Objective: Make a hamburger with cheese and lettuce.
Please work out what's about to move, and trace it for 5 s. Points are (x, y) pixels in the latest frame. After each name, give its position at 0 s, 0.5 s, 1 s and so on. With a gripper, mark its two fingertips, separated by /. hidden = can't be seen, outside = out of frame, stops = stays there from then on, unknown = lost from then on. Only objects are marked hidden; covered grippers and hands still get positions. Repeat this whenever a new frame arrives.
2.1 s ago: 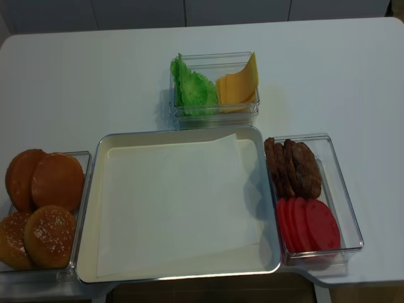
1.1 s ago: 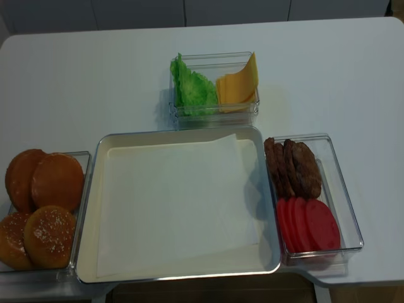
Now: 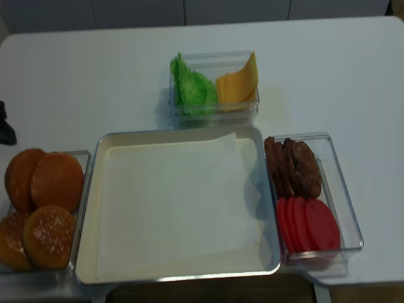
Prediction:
plain bottom bun: (28, 181) (28, 181) (28, 181) (28, 181) (28, 181) (28, 181) (28, 181) (27, 177) (23, 162) (21, 140) (30, 114)
black robot gripper: (15, 141)/(5, 116) (21, 164)/(11, 134) (18, 149)/(7, 120) (18, 156)/(7, 126) (20, 161)/(10, 131) (22, 165)/(13, 136) (24, 169)/(16, 141) (21, 165)/(15, 144) (14, 150)/(8, 131) (11, 129)/(5, 113) (19, 105)/(15, 90)

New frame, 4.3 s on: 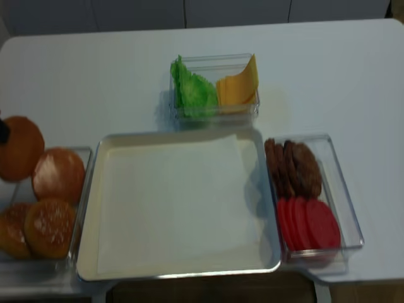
plain bottom bun: (18, 149) (27, 123) (41, 110) (77, 132) (109, 131) hidden hidden hidden hidden hidden hidden
black robot gripper: (8, 138)/(2, 122) (16, 113)/(11, 98) (34, 102)/(31, 87) (83, 130)/(82, 115) (137, 150)/(132, 133) (170, 173)/(168, 156) (177, 181)/(175, 164) (175, 181)/(173, 164) (174, 184)/(173, 168) stops

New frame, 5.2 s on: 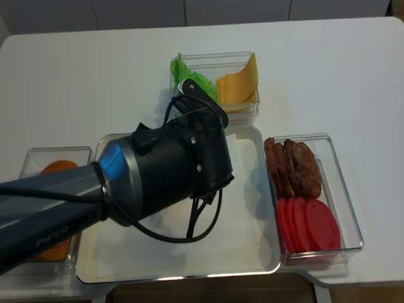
plain bottom bun: hidden hidden (165, 185) (177, 194) (180, 196) stops
black robot gripper: (171, 186)/(170, 169) (177, 191)/(177, 175) (183, 198)/(184, 178) (194, 202)/(197, 176) (189, 201)/(195, 173) (168, 192)/(175, 164) (122, 173)/(130, 146) (77, 154)/(85, 128) (36, 156)/(45, 131) (16, 188)/(24, 165) outside

